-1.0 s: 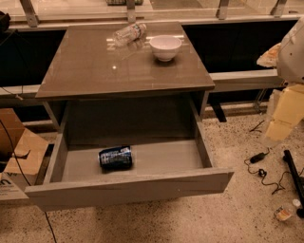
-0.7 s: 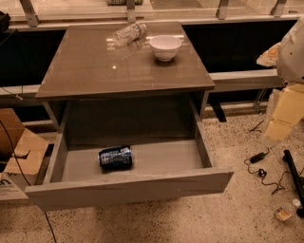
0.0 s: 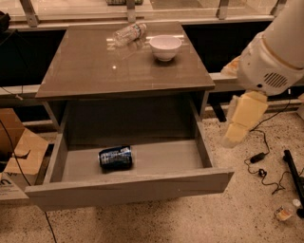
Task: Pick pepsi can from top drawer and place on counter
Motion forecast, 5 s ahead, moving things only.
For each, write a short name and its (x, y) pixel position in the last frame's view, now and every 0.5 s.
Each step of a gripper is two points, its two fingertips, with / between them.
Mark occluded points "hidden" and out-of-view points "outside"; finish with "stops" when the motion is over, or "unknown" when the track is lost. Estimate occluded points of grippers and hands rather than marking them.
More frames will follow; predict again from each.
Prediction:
blue pepsi can: (115, 158) (115, 158) (115, 158) (115, 158) (115, 158) (115, 158) (115, 158) (115, 158) (112, 158) (110, 159) (108, 159)
robot gripper with yellow fingers: (227, 146)/(227, 130) (189, 150)/(190, 134) (160, 152)/(161, 138) (147, 156)/(148, 141) (134, 159)/(136, 144) (122, 162)/(124, 147) (112, 164)/(114, 150) (111, 171)/(114, 154) (108, 178)/(112, 156) (108, 174)/(111, 155) (107, 170)/(110, 154)

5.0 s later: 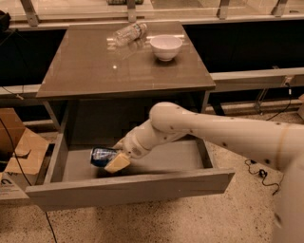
blue pepsi can: (108, 159) (115, 142) (125, 119) (131, 97) (129, 85) (127, 83) (125, 81) (124, 74) (122, 56) (117, 49) (122, 52)
robot gripper with yellow fingers: (107, 170)/(110, 154) (117, 155)/(118, 136) (127, 134)/(128, 113) (131, 111)/(133, 91) (130, 96)/(131, 79) (129, 94)/(130, 77) (127, 93)/(128, 76) (126, 86)/(127, 70) (123, 70)/(124, 55) (120, 63)/(121, 49) (119, 64)/(121, 47)

